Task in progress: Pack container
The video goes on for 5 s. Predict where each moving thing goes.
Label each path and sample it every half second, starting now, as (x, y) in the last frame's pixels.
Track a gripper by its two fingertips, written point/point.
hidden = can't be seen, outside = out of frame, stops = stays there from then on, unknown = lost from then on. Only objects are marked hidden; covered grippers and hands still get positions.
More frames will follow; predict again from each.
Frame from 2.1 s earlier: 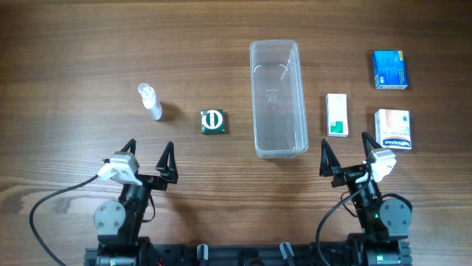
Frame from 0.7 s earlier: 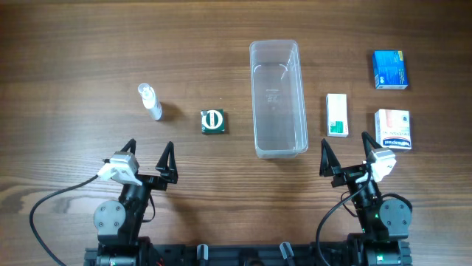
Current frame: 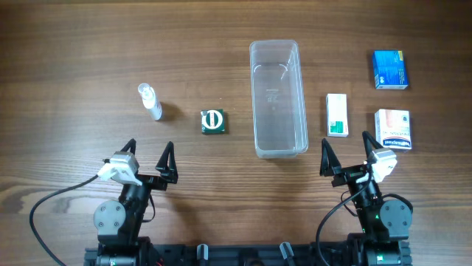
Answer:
blue box: (389, 69) (389, 69) (389, 69) (389, 69) (389, 69) (390, 69) (391, 69) (394, 69) (378, 53) (322, 38) (274, 71)
robot's right gripper: (326, 140)/(363, 132) (343, 144)/(388, 126) (378, 28)/(436, 18) (414, 6)/(461, 3) (390, 43)/(427, 44) (385, 57)/(419, 60) (377, 69)/(410, 72) (379, 71)/(404, 73) (384, 47)/(410, 50) (284, 41)/(313, 38) (264, 68)/(292, 70)

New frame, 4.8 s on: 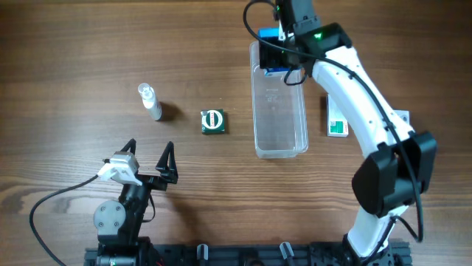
blue box: (277, 52) (271, 100) (271, 100) (271, 100) (271, 100) (270, 98) (269, 93) (269, 88) stops
robot's right gripper: (263, 55)/(292, 54) (262, 67)/(289, 69) (273, 79)/(285, 80) (271, 113)/(272, 113) (273, 126)/(273, 126) (270, 123)/(271, 123) (272, 116)/(273, 116) (270, 110)/(271, 110) (270, 102)/(274, 102) (346, 78)/(389, 84) (383, 100)/(423, 105)

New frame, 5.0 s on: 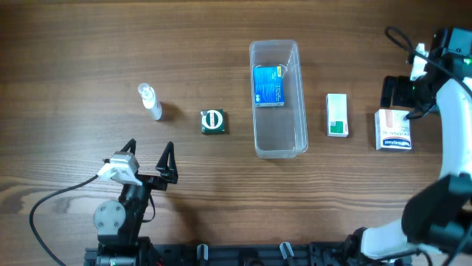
white Hansaplast box: (392, 129) (392, 129) (392, 129) (393, 130) (394, 131) (388, 124) (345, 76) (295, 66) (277, 71) (274, 75) (270, 77)
robot's right gripper: (383, 100)/(423, 105) (377, 119)/(412, 123) (376, 122)/(409, 127) (377, 122)/(409, 129) (375, 127)/(406, 135) (382, 127)/(404, 134) (344, 70)/(367, 72) (272, 65)/(297, 62) (263, 71)/(287, 70) (260, 77)/(284, 76) (258, 75)/(284, 74)

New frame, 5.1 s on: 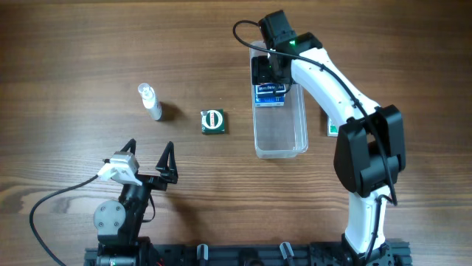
slim white and green box: (337, 115) (337, 115) (337, 115) (337, 115) (337, 115) (337, 115) (337, 115) (337, 115) (337, 114) (340, 106) (295, 74)
robot's right gripper: (258, 76)/(286, 75) (333, 63)/(374, 63) (319, 104)/(352, 105) (322, 111)/(354, 113) (324, 111)/(349, 112) (324, 108)/(349, 109) (326, 116)/(346, 117) (329, 113)/(345, 115) (329, 112)/(345, 114) (334, 102)/(346, 103) (292, 66)/(305, 66)

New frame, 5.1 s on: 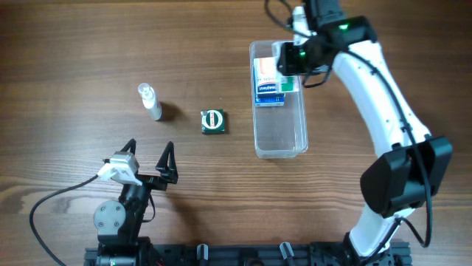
slim white and green box: (285, 67) (269, 63) (266, 66) (267, 67) (269, 68) (269, 69) (270, 70) (268, 68) stops
robot's right gripper: (278, 66)/(292, 66) (262, 65)/(277, 64) (264, 69)/(280, 69) (269, 62)/(271, 62) (268, 68)/(268, 68) (272, 69)/(272, 69) (273, 74)/(273, 74) (268, 65)/(276, 64) (343, 36)/(378, 49) (381, 47)/(412, 67) (384, 64)/(415, 83)

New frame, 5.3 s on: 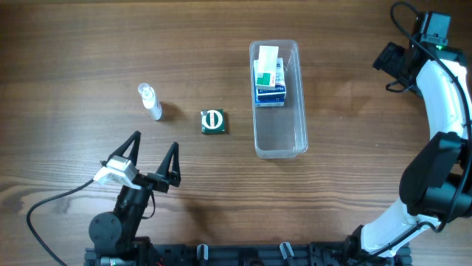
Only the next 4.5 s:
robot's left gripper: (139, 132)/(175, 143) (145, 115)/(183, 132) (147, 91)/(183, 92) (179, 102)/(218, 99) (189, 110)/(225, 105) (196, 113)/(229, 112) (193, 122)/(226, 120) (190, 124)/(223, 123) (190, 123)/(223, 121) (193, 121)/(225, 120)

